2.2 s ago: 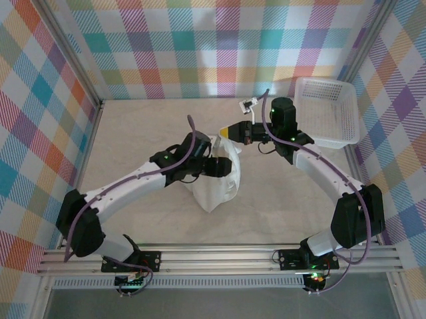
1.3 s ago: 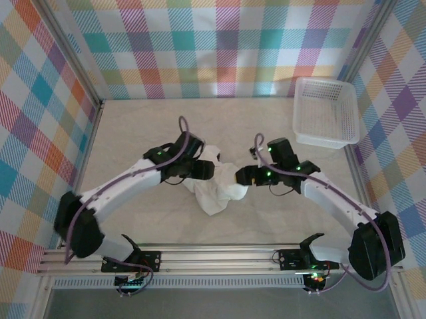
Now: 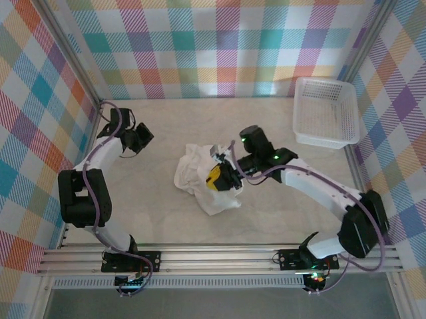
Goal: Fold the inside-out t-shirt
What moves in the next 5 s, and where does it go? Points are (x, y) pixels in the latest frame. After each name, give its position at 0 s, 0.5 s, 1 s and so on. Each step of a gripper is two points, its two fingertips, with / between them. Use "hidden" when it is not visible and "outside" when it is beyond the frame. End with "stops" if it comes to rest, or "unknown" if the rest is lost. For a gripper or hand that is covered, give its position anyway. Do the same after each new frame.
white t-shirt: (207, 178) (210, 184) (210, 184) (209, 185) (207, 186) (207, 186) (208, 183) (209, 182) (188, 192) (177, 204) (177, 204)
robot's left gripper: (152, 138)/(152, 138) (195, 164)/(202, 163) (201, 196)/(202, 196) (158, 203)/(164, 201) (179, 205)/(190, 203) (190, 206)/(206, 204) (198, 184)/(199, 184) (174, 174)/(174, 173) (158, 176)/(168, 170) (166, 174)/(180, 171) (190, 203)/(200, 207)
robot's right gripper: (208, 185)/(208, 181) (223, 156)/(234, 154) (222, 180)/(235, 179) (234, 185)/(234, 185) (232, 183)/(232, 183) (231, 183)/(231, 183) (236, 183)/(236, 183) (240, 181)/(240, 181) (197, 189)/(197, 189) (208, 168)/(218, 164) (223, 178)/(235, 178)

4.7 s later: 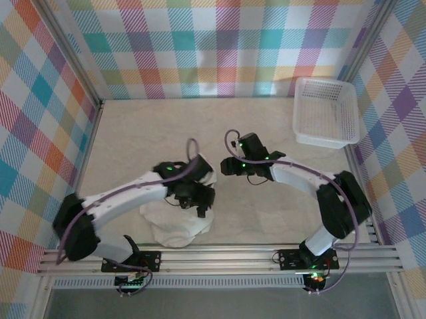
white t-shirt: (178, 209) (177, 201) (174, 194) (179, 187) (191, 179) (196, 176) (197, 177) (195, 174) (197, 175) (199, 175) (201, 175)
robot's left gripper: (189, 195)/(207, 198) (192, 190)/(192, 190) (174, 173)/(175, 173) (130, 158)/(130, 158) (138, 164)/(138, 164) (155, 153)/(167, 149) (192, 183)/(206, 181) (178, 168)/(178, 168) (179, 184)/(179, 184) (171, 183)/(171, 183) (160, 174)/(169, 172)
robot's right gripper: (223, 168)/(234, 167) (219, 176)/(229, 175) (199, 188)/(203, 177) (201, 181)/(203, 179) (248, 160)/(249, 160) (242, 160)/(252, 160) (218, 185)/(225, 185) (234, 180)/(234, 180) (206, 175)/(214, 163) (204, 173)/(204, 173) (208, 153)/(208, 153)

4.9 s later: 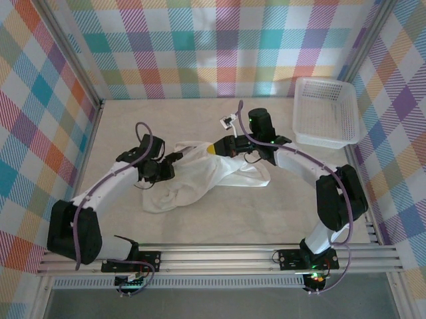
robot's left gripper: (162, 176)/(170, 174) (175, 170)/(188, 169) (191, 164)/(200, 165) (193, 163)/(193, 163) (196, 156)/(196, 156) (196, 157)/(197, 157) (176, 155)/(176, 154) (168, 163)/(175, 161) (186, 164)/(196, 158) (193, 130)/(193, 130) (196, 139)/(196, 139)
robot's right gripper: (208, 150)/(208, 150) (209, 158)/(209, 158) (208, 155)/(208, 155) (212, 148)/(212, 148) (226, 154)/(233, 155) (208, 168)/(218, 174) (202, 160)/(202, 160) (207, 151)/(207, 151) (207, 156)/(207, 156) (226, 165)/(228, 167) (219, 154)/(226, 144)

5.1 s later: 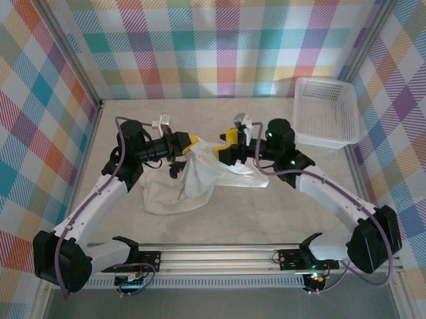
robot's left gripper: (197, 140)/(197, 139) (193, 135)/(194, 134) (179, 149)/(186, 146) (200, 159)/(213, 156) (208, 136)/(208, 136) (212, 149)/(212, 149) (213, 152)/(213, 152) (196, 146)/(202, 143) (190, 156)/(204, 153) (198, 152)/(198, 152) (203, 180)/(203, 180)
robot's right gripper: (213, 150)/(220, 138) (203, 151)/(203, 151) (214, 144)/(214, 144) (210, 153)/(210, 153) (222, 170)/(226, 167) (223, 160)/(229, 155) (210, 165)/(218, 159) (220, 157)/(220, 157) (223, 154)/(223, 154) (227, 156)/(228, 156) (230, 181)/(238, 174)

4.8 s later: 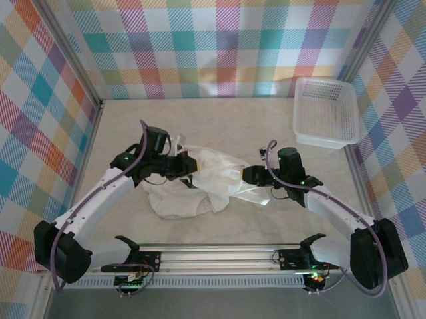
white t-shirt: (202, 182) (201, 183) (201, 183) (201, 183) (202, 182) (202, 182) (202, 182) (202, 182) (204, 182) (210, 184) (211, 183)
robot's left gripper: (199, 168)/(199, 168) (201, 180)/(202, 180) (197, 178)/(198, 178) (196, 178)/(197, 178) (196, 178)/(196, 178) (192, 180)/(192, 180) (193, 177)/(193, 177) (193, 177)/(193, 177) (202, 164)/(202, 164) (251, 166)/(258, 167) (194, 174)/(206, 174)
robot's right gripper: (240, 174)/(246, 174) (212, 176)/(219, 163) (202, 172)/(206, 160) (205, 170)/(206, 165) (206, 162)/(206, 162) (225, 155)/(226, 153) (207, 164)/(214, 158) (214, 169)/(220, 165) (238, 157)/(238, 157) (279, 176)/(288, 180) (274, 171)/(286, 174)

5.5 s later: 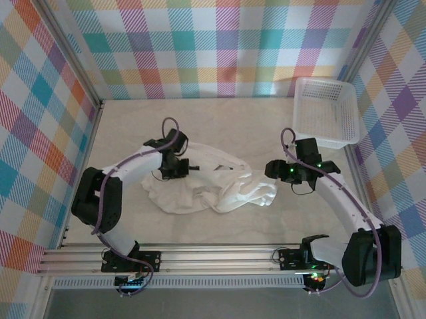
white t-shirt: (208, 181) (191, 170) (188, 168) (188, 168) (189, 168) (192, 166) (193, 161) (187, 141) (182, 120) (201, 134) (221, 152)
robot's left gripper: (181, 176)/(182, 176) (160, 156)/(160, 156) (163, 151)/(163, 151) (164, 152)/(164, 152) (164, 152)/(164, 152) (158, 146)/(170, 142) (183, 198)/(200, 198) (187, 166)/(187, 166) (150, 58)/(150, 58) (204, 95)/(216, 96) (175, 160)/(182, 159)
robot's right gripper: (267, 171)/(279, 174) (251, 173)/(259, 171) (241, 184)/(250, 184) (242, 189)/(252, 188) (246, 187)/(247, 187) (247, 162)/(247, 162) (243, 145)/(243, 145) (242, 138)/(242, 138) (237, 128)/(237, 128) (262, 90)/(262, 90) (267, 129)/(267, 129)

